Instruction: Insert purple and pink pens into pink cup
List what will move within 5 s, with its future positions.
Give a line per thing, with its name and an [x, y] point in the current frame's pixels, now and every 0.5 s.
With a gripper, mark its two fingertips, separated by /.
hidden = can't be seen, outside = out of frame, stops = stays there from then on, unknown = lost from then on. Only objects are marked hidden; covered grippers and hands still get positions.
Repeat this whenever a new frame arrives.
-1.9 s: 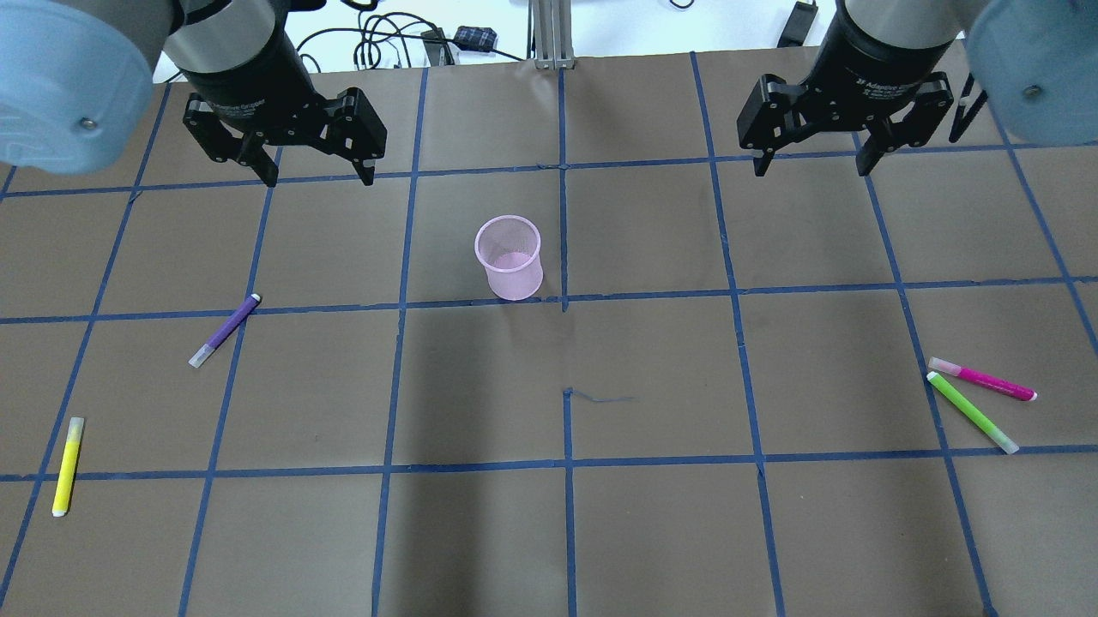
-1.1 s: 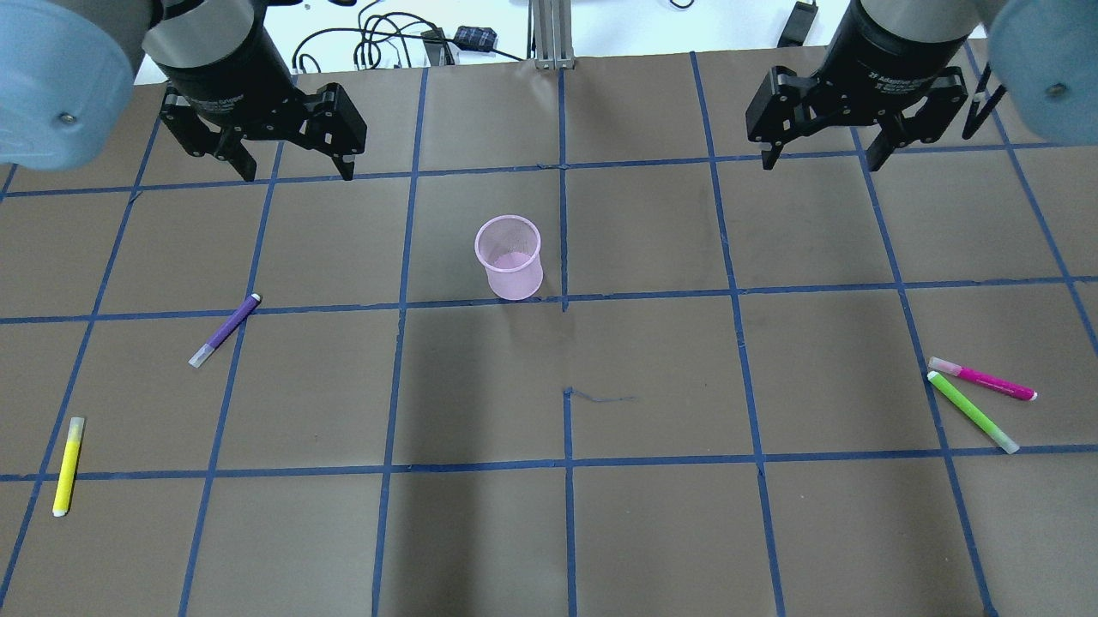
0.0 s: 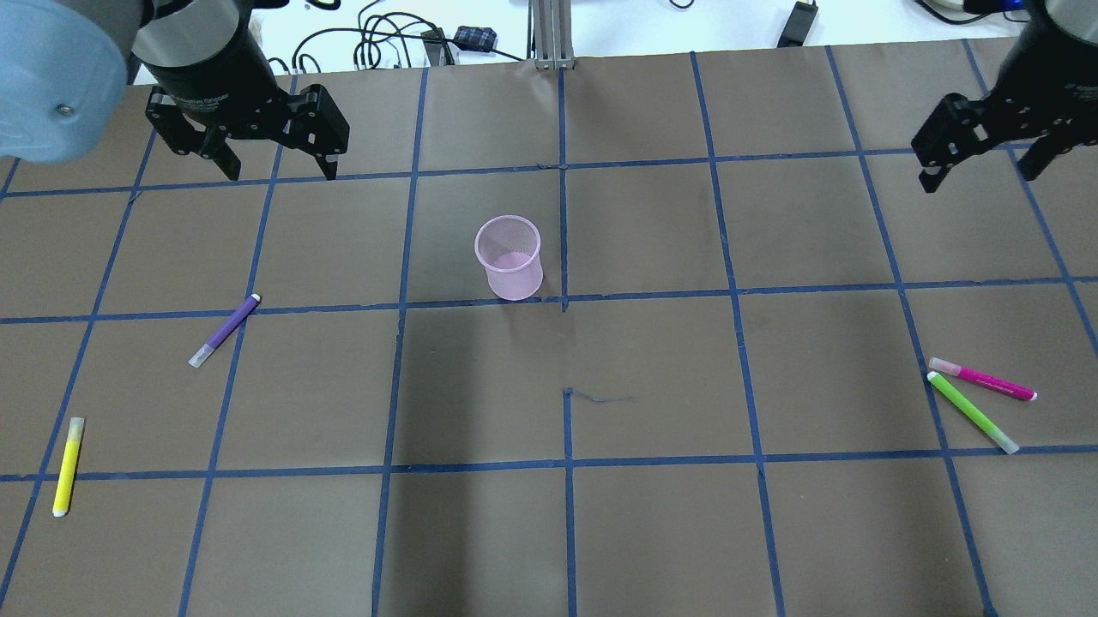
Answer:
pink pen: [983, 379] [983, 379] [983, 379] [983, 379] [983, 379] [983, 379] [983, 379] [983, 371] [985, 360] [976, 292] [909, 211]
robot's left gripper: [243, 174]/[331, 172] [243, 176]/[331, 175] [248, 185]/[335, 184] [254, 200]/[340, 197] [258, 209]/[344, 203] [253, 196]/[339, 190] [253, 195]/[339, 189] [226, 217]/[290, 208] [176, 261]/[239, 255] [199, 275]/[252, 290] [229, 265]/[275, 294]
robot's right gripper: [928, 186]/[1020, 176] [1045, 261]/outside [1069, 364]/[1085, 310] [1033, 394]/[1036, 333] [1010, 392]/[1007, 331] [1003, 398]/[997, 338] [995, 399]/[989, 346] [990, 384]/[987, 359] [992, 373]/[990, 358] [1002, 302]/[999, 285] [933, 208]/[928, 191]

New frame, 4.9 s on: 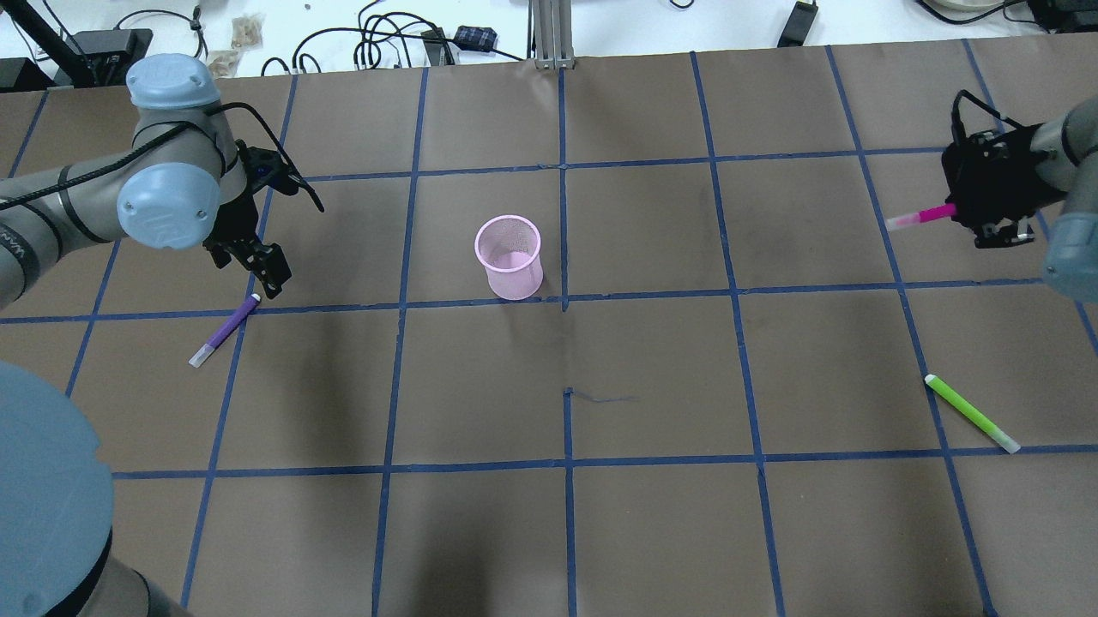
pink pen: [935, 212] [794, 202] [653, 192] hidden hidden hidden hidden hidden [516, 252] stops
purple pen: [225, 331] [225, 331] [225, 331] [225, 331] [225, 331] [225, 331] [225, 318] [225, 295] [225, 271] [293, 225] [410, 181]
robot's left gripper: [226, 266]/[273, 293] [233, 261]/[276, 290] [230, 256]/[268, 289] [214, 271]/[251, 301] [226, 282]/[263, 310] [237, 290]/[264, 311] [248, 299]/[255, 305] [240, 289]/[247, 294] [232, 257]/[239, 263] [309, 184]/[317, 190] [422, 129]/[433, 131]
robot's right gripper: [959, 222]/[954, 205] [780, 179]/[778, 162] [646, 178]/[646, 161] [593, 197]/[592, 179] [574, 202]/[569, 186] [563, 202]/[557, 186] [552, 213]/[546, 198] [551, 228]/[533, 186] [572, 189]/[549, 124] [696, 103]/[683, 21] [811, 121]/[821, 39]

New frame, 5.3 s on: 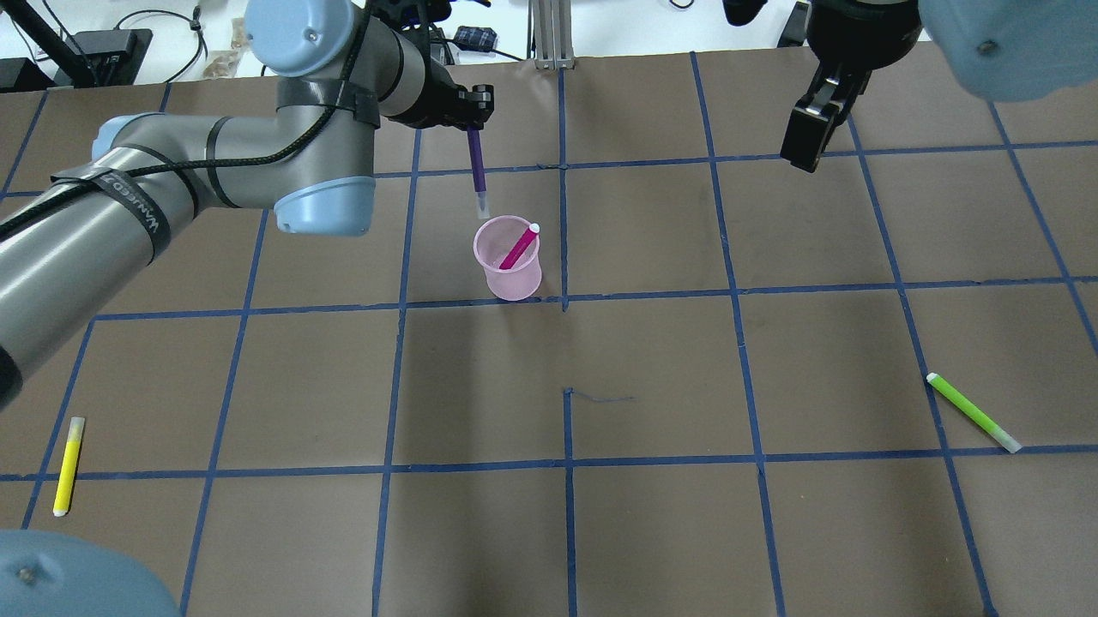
purple pen: [477, 170] [501, 189] [500, 211] [504, 214] [510, 216] [513, 233] [516, 250] stops
robot's left gripper: [468, 122]/[480, 120] [490, 142]/[501, 140] [488, 168]/[500, 166] [492, 168]/[503, 166] [474, 174]/[514, 168] [465, 171]/[525, 162] [458, 191]/[518, 182] [446, 178]/[509, 166] [375, 219]/[449, 218] [283, 212]/[366, 221] [256, 199]/[340, 205]
robot's right gripper: [805, 162]/[848, 96] [750, 155]/[835, 114] [737, 139]/[823, 104] [767, 142]/[862, 123] [787, 170]/[887, 162] [768, 157]/[863, 153] [760, 154]/[854, 151] [750, 149]/[844, 149] stops

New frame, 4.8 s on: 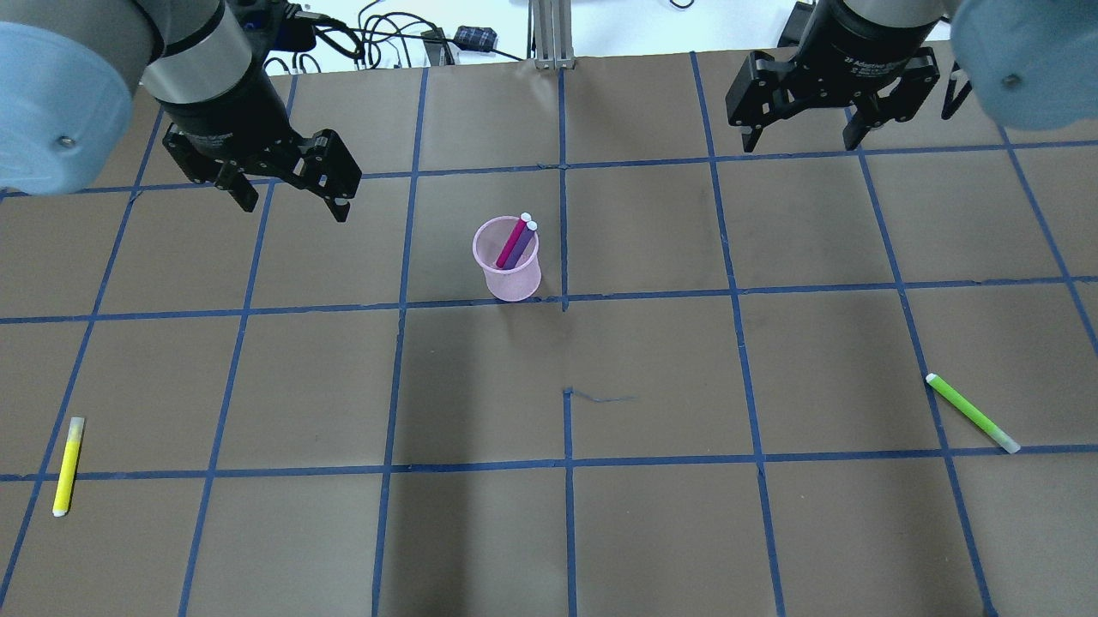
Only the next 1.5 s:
robot's left gripper: [259, 205]/[343, 213] [259, 186]/[343, 192] stops

